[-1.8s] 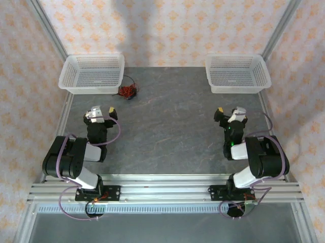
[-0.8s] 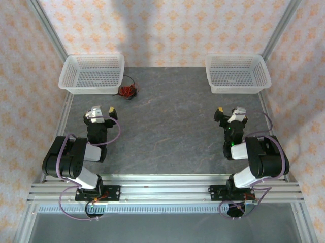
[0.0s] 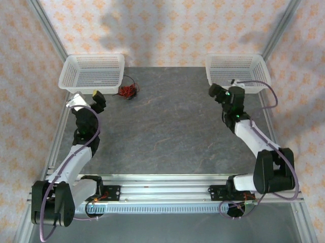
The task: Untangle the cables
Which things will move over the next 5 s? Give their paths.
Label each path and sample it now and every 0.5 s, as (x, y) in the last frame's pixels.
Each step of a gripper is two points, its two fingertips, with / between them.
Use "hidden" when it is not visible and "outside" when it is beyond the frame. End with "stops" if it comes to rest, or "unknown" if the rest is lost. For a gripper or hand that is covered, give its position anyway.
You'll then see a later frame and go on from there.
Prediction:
red cable: (128, 91) (128, 91) hidden hidden (133, 86) (137, 94) (144, 107) (153, 121) (160, 130) stops
red cable: (127, 92) (127, 92) hidden hidden (132, 87) (136, 95) (143, 108) (153, 122) (160, 131) stops
black cable: (130, 91) (130, 91) (130, 91) (130, 91) (131, 88) (136, 94) (145, 107) (157, 121) (164, 130) stops
robot's left gripper: (80, 100)/(94, 92) (114, 103)/(128, 96) (125, 100)/(138, 90) (122, 102)/(134, 92) (128, 93)/(133, 89) (130, 96)/(130, 96) (141, 115)/(142, 115) (156, 133)/(157, 133) (149, 130)/(161, 129) (151, 128)/(163, 129) (148, 126)/(160, 127)
robot's right gripper: (215, 86)/(229, 93) (177, 95)/(188, 100) (183, 101)/(194, 106) (185, 104)/(196, 108) (185, 104)/(196, 109) (186, 104)/(198, 109) (191, 111)/(201, 117) (180, 122)/(188, 128) (164, 129)/(173, 136) (166, 133)/(174, 138) (163, 130)/(170, 134)

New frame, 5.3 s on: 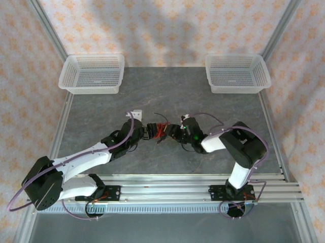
red cable: (160, 129) (157, 129) (158, 127) (166, 126) (171, 128) (171, 128) (171, 129) (171, 130) (171, 130) (173, 129) (176, 129)
red cable: (160, 130) (157, 129) (157, 127) (165, 127) (170, 128) stops
black cable: (162, 130) (160, 129) (160, 127) (168, 127) (172, 128) (173, 129) (173, 131) (174, 132) (176, 132) (178, 131) (181, 130)
robot's left gripper: (142, 124)/(154, 124) (143, 129)/(156, 130) (148, 131)/(160, 132) (151, 129)/(162, 129) (156, 127)/(166, 126) (159, 127)/(168, 128) (162, 128)/(164, 128) (160, 130)/(160, 130) (161, 129)/(161, 129) (160, 129)/(160, 129) (150, 130)/(150, 130)
robot's right gripper: (165, 130)/(170, 132) (162, 131)/(165, 132) (166, 131)/(166, 131) (175, 128)/(175, 128) (178, 130)/(178, 130) (178, 130)/(178, 130) (178, 131)/(178, 131) (190, 139)/(191, 140) (174, 128)/(186, 135) (175, 137)/(181, 140) (190, 133)/(190, 133)

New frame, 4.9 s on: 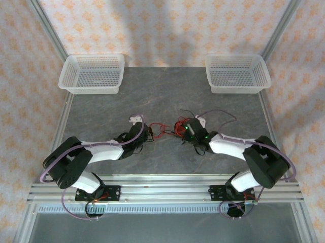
robot's left gripper: (150, 129)/(150, 129) (142, 128)/(152, 127) (159, 121)/(172, 123) (171, 131)/(181, 132) (167, 132)/(168, 132) (153, 125)/(155, 125) (145, 129)/(156, 128) (149, 118)/(165, 118) (157, 122)/(171, 124) (151, 125)/(164, 127) (134, 128)/(147, 127)
robot's right gripper: (189, 134)/(189, 134) (183, 130)/(193, 129) (185, 130)/(197, 136) (188, 128)/(197, 135) (191, 133)/(191, 133) (199, 128)/(199, 128) (199, 131)/(206, 132) (186, 123)/(201, 129) (182, 134)/(195, 140) (197, 134)/(197, 134) (203, 129)/(204, 129)

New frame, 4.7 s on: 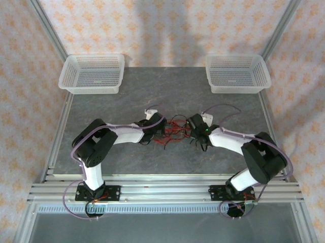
red cable: (173, 130) (168, 128) (167, 128) (167, 128) (166, 128) (165, 128) (169, 128) stops
red cable: (169, 134) (164, 134) (162, 134) (161, 135) (161, 135) (162, 135) (166, 138) stops
robot's left gripper: (146, 127)/(159, 127) (129, 130)/(143, 128) (131, 124)/(146, 121) (134, 122)/(149, 120) (133, 126)/(146, 124) (131, 130)/(143, 127) (129, 131)/(141, 126) (124, 126)/(138, 121) (133, 124)/(147, 121) (136, 124)/(150, 121) (140, 124)/(154, 122)
robot's right gripper: (201, 132)/(201, 132) (206, 129)/(206, 129) (199, 124)/(206, 125) (177, 121)/(190, 123) (160, 129)/(174, 130) (167, 132)/(174, 132) (183, 133)/(188, 134) (186, 124)/(194, 126) (183, 117)/(189, 120) (177, 120)/(182, 124) (179, 119)/(179, 119)

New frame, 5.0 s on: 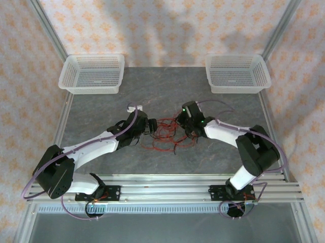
red cable: (170, 127) (175, 119) (179, 110) (177, 112) (171, 113) (164, 109) (162, 103) (162, 102) (162, 100) (162, 93) (155, 79)
black cable: (180, 131) (184, 129) (188, 127) (188, 127) (186, 127) (180, 129) (180, 130) (180, 130) (181, 130) (183, 130) (185, 130)
robot's left gripper: (140, 124)/(153, 122) (155, 119)/(169, 123) (170, 111)/(183, 117) (177, 105)/(179, 106) (170, 101)/(170, 101) (164, 95)/(164, 95) (159, 89)/(159, 89) (158, 88)/(158, 88) (159, 85)/(159, 85) (160, 82)/(160, 82) (150, 59)/(150, 59)
robot's right gripper: (179, 119)/(179, 119) (180, 99)/(180, 99) (181, 96)/(181, 96) (182, 98)/(182, 98) (182, 99)/(192, 106) (182, 120)/(187, 123) (187, 128)/(192, 131) (176, 116)/(184, 125) (172, 117)/(175, 128) (171, 125)/(171, 125) (177, 131)/(177, 131)

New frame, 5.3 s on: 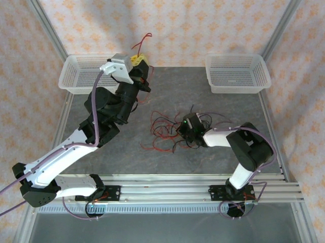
red cable: (144, 70) (121, 62) (118, 31) (107, 35) (107, 58) (101, 75) (101, 77) stops
robot's left gripper: (142, 54)/(142, 54) (107, 37)/(107, 37) (106, 7)/(106, 7) (93, 6)/(93, 6) (98, 44)/(98, 44) (96, 66)/(98, 64) (96, 70)/(104, 63) (93, 64)/(103, 53) (92, 70)/(105, 58) (95, 77)/(110, 67) (123, 83)/(136, 80)
robot's right gripper: (180, 130)/(180, 130) (176, 117)/(189, 124) (174, 109)/(188, 116) (176, 110)/(190, 116) (171, 111)/(186, 117) (172, 113)/(187, 119) (175, 116)/(191, 121) (179, 119)/(194, 124) (179, 130)/(190, 133) (179, 124)/(179, 124) (172, 104)/(172, 104)

